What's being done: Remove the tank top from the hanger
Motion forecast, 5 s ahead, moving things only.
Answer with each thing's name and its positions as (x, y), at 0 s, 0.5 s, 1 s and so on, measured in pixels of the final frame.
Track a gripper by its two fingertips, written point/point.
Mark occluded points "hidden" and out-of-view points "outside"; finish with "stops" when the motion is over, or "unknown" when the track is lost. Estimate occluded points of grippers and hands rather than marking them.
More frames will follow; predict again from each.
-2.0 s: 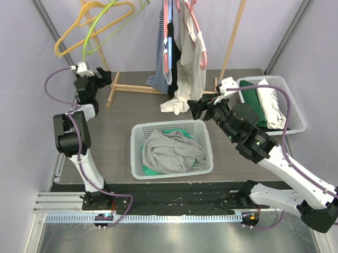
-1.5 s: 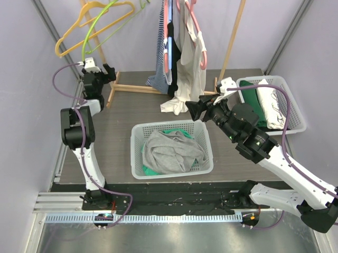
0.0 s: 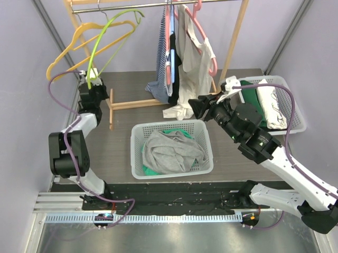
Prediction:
pink hanger with wavy bar: (168, 42) (170, 44) (171, 45) (168, 45) (171, 45) (173, 44) (173, 43) (172, 43) (171, 42) (170, 41) (164, 51)
yellow hanger: (88, 45) (88, 51) (88, 54) (89, 55) (87, 57) (86, 60) stops
green hanger: (110, 41) (110, 46) (111, 50) (112, 52) (118, 54) (119, 54) (118, 54) (119, 54) (119, 55) (117, 55) (116, 55)
light blue hanger: (172, 41) (175, 43) (176, 44) (172, 44) (177, 44) (179, 43) (181, 41) stops
robot's left gripper: (103, 87)/(105, 87) (101, 99)/(109, 98) (96, 108)/(115, 110) (98, 117)/(117, 121) (97, 115)/(116, 121) (94, 112)/(114, 118) (94, 112)/(114, 118) (93, 110)/(114, 116) (92, 111)/(113, 117) (92, 111)/(113, 116) (87, 107)/(109, 112)
robot's right gripper: (190, 100)/(199, 96) (192, 72)/(202, 69) (154, 66)/(175, 60) (168, 54)/(190, 46) (149, 62)/(167, 53) (160, 65)/(179, 59) (169, 66)/(188, 60) (167, 59)/(183, 55) (172, 61)/(174, 61) (171, 57)/(173, 56) (177, 79)/(179, 78)

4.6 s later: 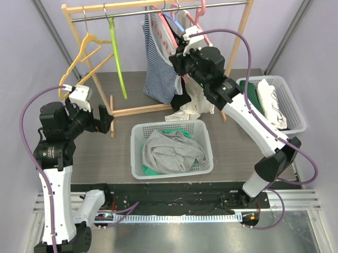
blue and white striped tank top: (161, 61) (166, 68) (175, 73) (184, 85) (172, 112) (168, 131) (166, 140) (165, 142) (164, 138) (161, 130) (159, 129)
pink hanger with wavy bar: (169, 41) (170, 50) (193, 42) (206, 42) (171, 85) (166, 116) (161, 128) (155, 131) (152, 124) (146, 111) (144, 111)
yellow hanger: (88, 61) (86, 61) (86, 60) (89, 59) (103, 53) (101, 60) stops
light blue hanger: (184, 39) (183, 40) hidden hidden (180, 45) stops
robot's left gripper: (92, 110)/(113, 116) (87, 106)/(109, 111) (86, 103)/(108, 108) (87, 100)/(110, 107) (92, 96)/(115, 113) (113, 97)/(126, 122) (125, 106)/(129, 130) (128, 117)/(129, 126) (129, 119)/(129, 122) (122, 105)/(123, 108) (122, 109)/(123, 111)
robot's right gripper: (170, 57)/(173, 56) (184, 87)/(186, 85) (214, 77)/(215, 74) (210, 84)/(211, 81) (196, 110)/(197, 108) (196, 138)/(196, 135) (190, 144)/(190, 142) (188, 143)/(188, 140) (185, 133)/(190, 122) (216, 116)/(228, 109) (189, 114)/(197, 109)

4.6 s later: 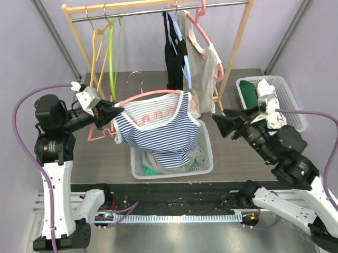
blue and white striped tank top: (160, 127) (159, 130) (159, 130) (159, 130) (159, 130) (160, 130) (163, 129) (163, 133) (160, 135) (158, 135) (159, 139)
pink hanger with wavy bar: (144, 107) (144, 113) (144, 113) (144, 113) (144, 115) (144, 117) (144, 119) (145, 120) (145, 115) (146, 109) (149, 118)
robot's left gripper: (122, 106)/(123, 108) (122, 110)/(123, 113) (122, 111)/(123, 113) (121, 110)/(122, 113) (121, 111)/(122, 113) (121, 113)/(122, 116) (121, 116)/(123, 119) (121, 118)/(122, 120) (121, 109)/(122, 112) (120, 103)/(122, 106) (126, 110)/(127, 112)
robot's right gripper: (212, 115)/(222, 109) (186, 113)/(194, 109) (185, 110)/(192, 107) (187, 112)/(197, 108) (181, 111)/(189, 107) (186, 107)/(186, 107) (203, 99)/(203, 99) (205, 104)/(205, 104) (200, 118)/(201, 118) (198, 123)/(208, 118) (211, 125)/(220, 108)

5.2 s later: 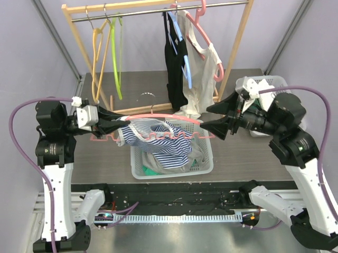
blue and white striped tank top: (160, 141) (160, 142) (160, 141) (159, 137) (161, 133) (163, 128) (164, 127) stops
pink hanger with wavy bar: (152, 126) (153, 129) (155, 125) (168, 116) (179, 111) (186, 104) (185, 102) (182, 101) (181, 102) (182, 104) (197, 110)
robot's left gripper: (129, 118)/(130, 120) (130, 120)/(130, 123) (130, 118)/(130, 121) (127, 102)/(132, 129) (114, 90)/(129, 107) (135, 68)/(154, 80) (134, 72)/(154, 83) (137, 86)/(155, 96) (148, 88)/(162, 96) (154, 91)/(155, 91) (146, 75)/(147, 75)
robot's right gripper: (201, 124)/(207, 109) (197, 134)/(197, 119) (192, 127)/(192, 125) (201, 123)/(202, 121) (210, 121)/(212, 119) (212, 116)/(214, 114) (213, 112)/(215, 111) (208, 109)/(210, 107) (208, 110)/(210, 109) (209, 112)/(210, 110) (222, 125)/(223, 123)

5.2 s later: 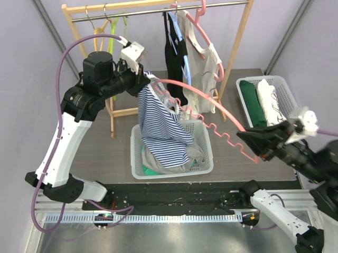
blue and white striped tank top: (162, 124) (164, 138) (162, 144) stops
pink hanger with wavy bar: (203, 112) (201, 99) (196, 89) (188, 80) (173, 71) (153, 62) (147, 63) (167, 84) (158, 83) (153, 54) (149, 49)
light blue hanger: (180, 45) (180, 45) (180, 45) (180, 45) (177, 45) (169, 45) (167, 45) (172, 46) (178, 45) stops
robot's left gripper: (150, 80)/(150, 80) (159, 114)/(159, 115) (148, 157)/(148, 158) (147, 148)/(149, 167) (154, 110)/(160, 134) (127, 84)/(142, 108) (104, 84)/(122, 106) (98, 84)/(118, 105) (98, 82)/(118, 103) (103, 88)/(122, 108) (105, 89)/(124, 109)
robot's right gripper: (238, 129)/(239, 127) (241, 118)/(243, 116) (222, 102)/(224, 101) (208, 90)/(210, 89) (193, 74)/(195, 73) (167, 68)/(169, 67) (155, 71)/(158, 70) (177, 98)/(179, 96) (171, 98)/(174, 97) (156, 69)/(159, 68) (158, 56)/(160, 55)

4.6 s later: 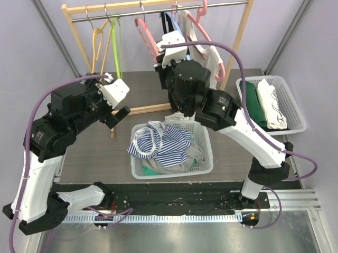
pink hanger with wavy bar: (153, 49) (149, 49) (143, 47) (134, 48) (132, 49) (133, 51) (132, 52) stops
green hanger: (117, 54) (114, 54) (115, 54) (116, 54) (117, 54) (124, 54) (118, 54) (118, 54) (115, 54) (116, 54) (119, 55)
robot's left gripper: (104, 89)/(122, 109) (106, 89)/(124, 109) (106, 89)/(125, 109) (106, 89)/(125, 110) (109, 92)/(128, 111) (112, 91)/(130, 111) (111, 91)/(129, 110) stops
robot's right gripper: (160, 63)/(163, 62) (156, 56)/(159, 55) (150, 57)/(152, 56) (141, 58)/(143, 57) (142, 74)/(159, 66) (199, 42)/(222, 40) (182, 56)/(200, 54) (186, 55)/(193, 54) (178, 57)/(180, 57) (182, 53)/(185, 52) (187, 65)/(189, 63)

